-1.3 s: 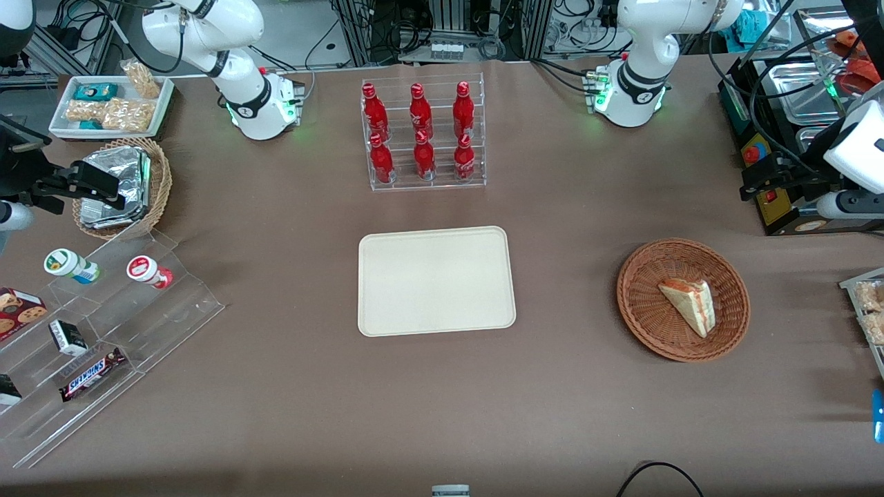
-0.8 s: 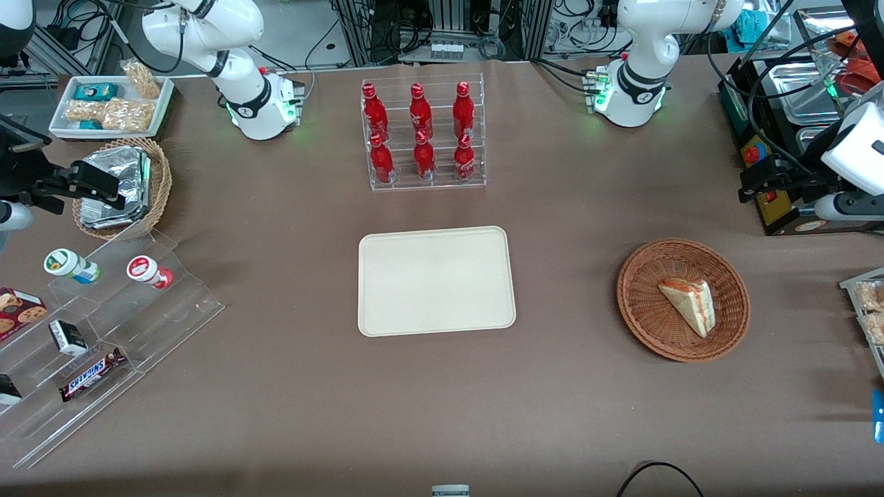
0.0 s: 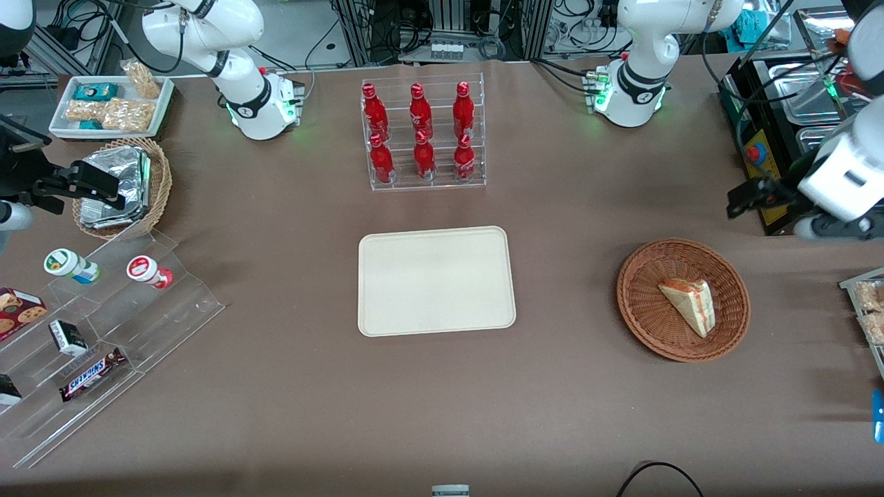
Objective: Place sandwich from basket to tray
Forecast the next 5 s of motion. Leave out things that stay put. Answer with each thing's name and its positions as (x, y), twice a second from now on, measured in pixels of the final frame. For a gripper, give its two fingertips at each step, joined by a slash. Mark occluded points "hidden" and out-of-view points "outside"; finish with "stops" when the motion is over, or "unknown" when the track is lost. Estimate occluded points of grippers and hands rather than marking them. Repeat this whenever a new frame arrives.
triangular sandwich: (691, 305) (691, 305) (691, 305) (689, 305) (640, 302) (591, 299) (539, 295) (464, 285) (441, 282) stops
gripper: (731, 213)/(786, 212) (703, 260)/(747, 258) (691, 287)/(730, 280) (686, 304)/(714, 283) (686, 297)/(696, 289) (653, 282)/(659, 281) (531, 273)/(536, 272) (451, 265)/(457, 264) (436, 264)/(441, 263) (430, 268)/(444, 266) (424, 253)/(462, 248)

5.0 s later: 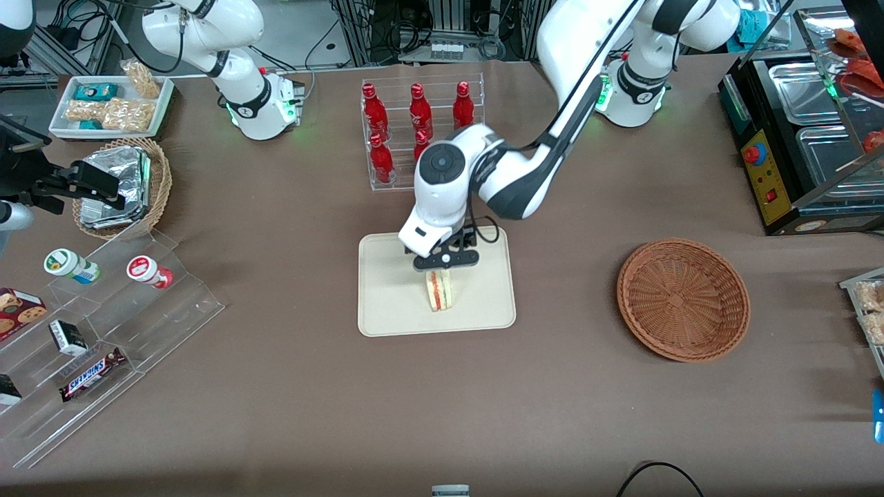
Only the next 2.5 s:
gripper: (422, 256)/(460, 251) (481, 248)/(523, 236) (555, 252)/(599, 243) (651, 213)/(701, 211) (712, 196)/(766, 198) (757, 196)/(815, 196)

